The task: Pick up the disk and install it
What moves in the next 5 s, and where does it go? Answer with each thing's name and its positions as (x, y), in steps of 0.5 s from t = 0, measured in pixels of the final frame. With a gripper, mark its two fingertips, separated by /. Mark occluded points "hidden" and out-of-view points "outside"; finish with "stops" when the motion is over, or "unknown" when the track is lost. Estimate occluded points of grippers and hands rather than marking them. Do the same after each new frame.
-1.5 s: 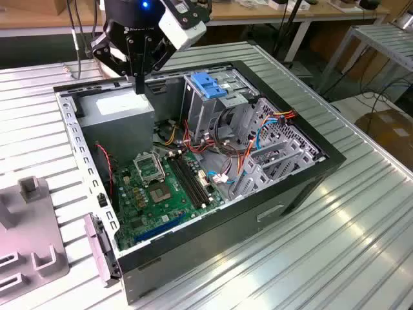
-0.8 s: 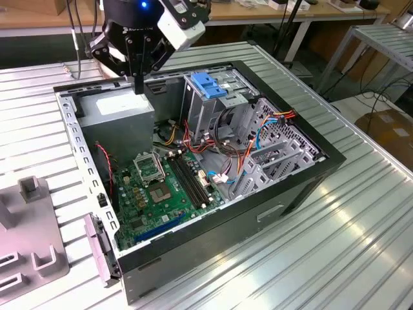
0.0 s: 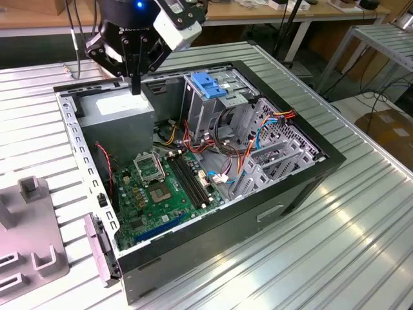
black robot gripper: (134, 94)/(138, 94) (133, 94)/(137, 94) (132, 95)/(135, 94) (130, 95)/(134, 94) (128, 95)/(132, 95) (126, 96)/(130, 95) (123, 97)/(128, 96) (121, 97)/(126, 96) (119, 98)/(123, 97) (117, 98)/(122, 97) (115, 98)/(120, 97)

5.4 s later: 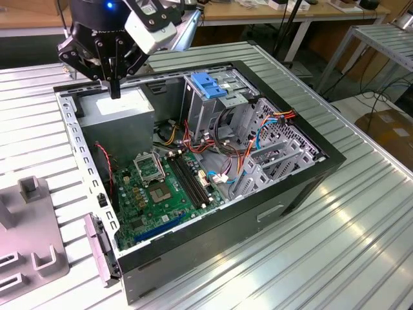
black robot gripper: (114, 98)/(118, 98) (111, 99)/(116, 98) (109, 99)/(114, 98) (108, 99)/(112, 99) (106, 100)/(110, 100) (103, 101)/(108, 100) (101, 101)/(106, 101) (99, 102)/(104, 101) (97, 102)/(102, 101) (95, 103)/(100, 102) (93, 103)/(98, 102)

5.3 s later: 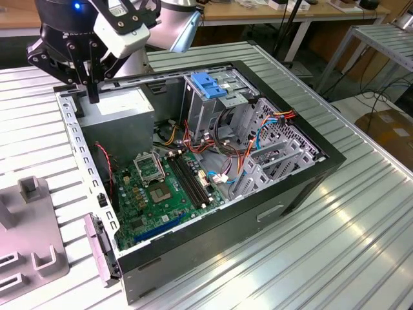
black robot gripper: (92, 103)/(97, 102) (91, 103)/(95, 102) (89, 104)/(93, 103) (87, 104)/(92, 103) (85, 104)/(90, 104) (83, 105)/(88, 104) (81, 105)/(86, 105) (79, 106)/(85, 105) (77, 106)/(82, 105) (75, 106)/(80, 106) (73, 107)/(78, 106)

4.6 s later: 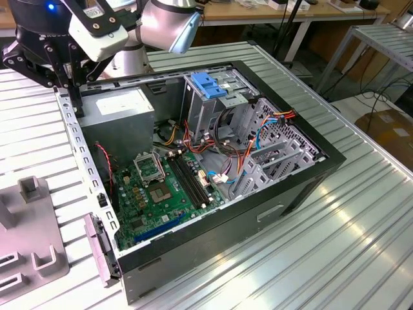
black robot gripper: (75, 107)/(80, 106) (73, 107)/(78, 106) (70, 107)/(76, 107) (68, 108)/(74, 107) (61, 109)/(66, 109) (53, 111)/(59, 110) (42, 113)/(47, 112) (24, 115)/(29, 115) (12, 117)/(18, 116) outside outside

